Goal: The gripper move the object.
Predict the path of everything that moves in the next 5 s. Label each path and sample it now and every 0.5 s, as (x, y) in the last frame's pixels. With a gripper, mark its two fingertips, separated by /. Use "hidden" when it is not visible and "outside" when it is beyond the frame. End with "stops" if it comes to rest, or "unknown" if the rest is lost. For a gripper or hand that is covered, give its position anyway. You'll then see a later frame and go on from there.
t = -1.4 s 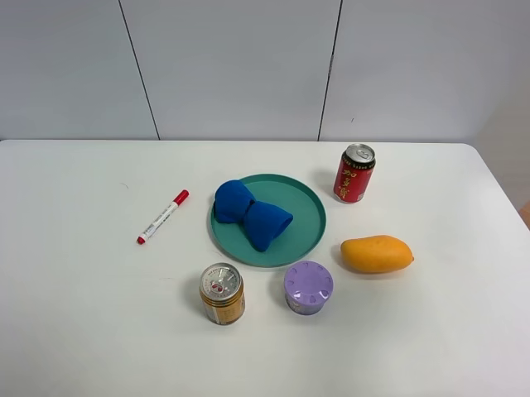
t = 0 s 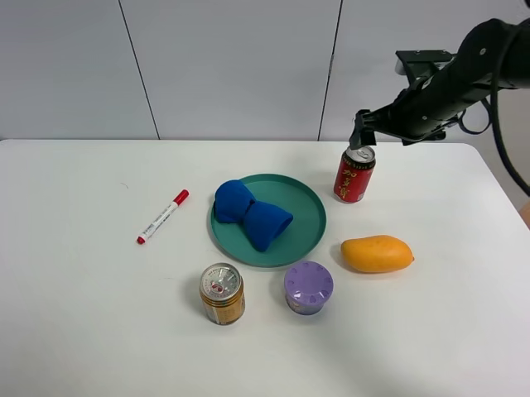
red drink can: (354, 173) (354, 173) (355, 171) (357, 163) (360, 155) (318, 149) (219, 146) (156, 214) (136, 263) stops
black robot gripper: (353, 147)/(405, 144) (344, 161)/(387, 161) (339, 170)/(373, 172) (341, 161)/(376, 163) (344, 153)/(378, 155) (301, 148)/(336, 148) (200, 147)/(238, 142) (139, 222)/(175, 207) (122, 276)/(155, 256) (119, 279)/(152, 257) (116, 282)/(157, 254)

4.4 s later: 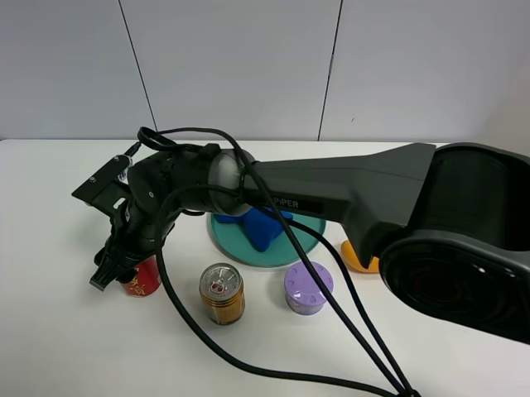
black robot gripper: (119, 279)/(152, 257) (116, 282)/(156, 254) (100, 216)/(154, 180) (83, 136)/(149, 95) outside outside outside outside outside outside outside

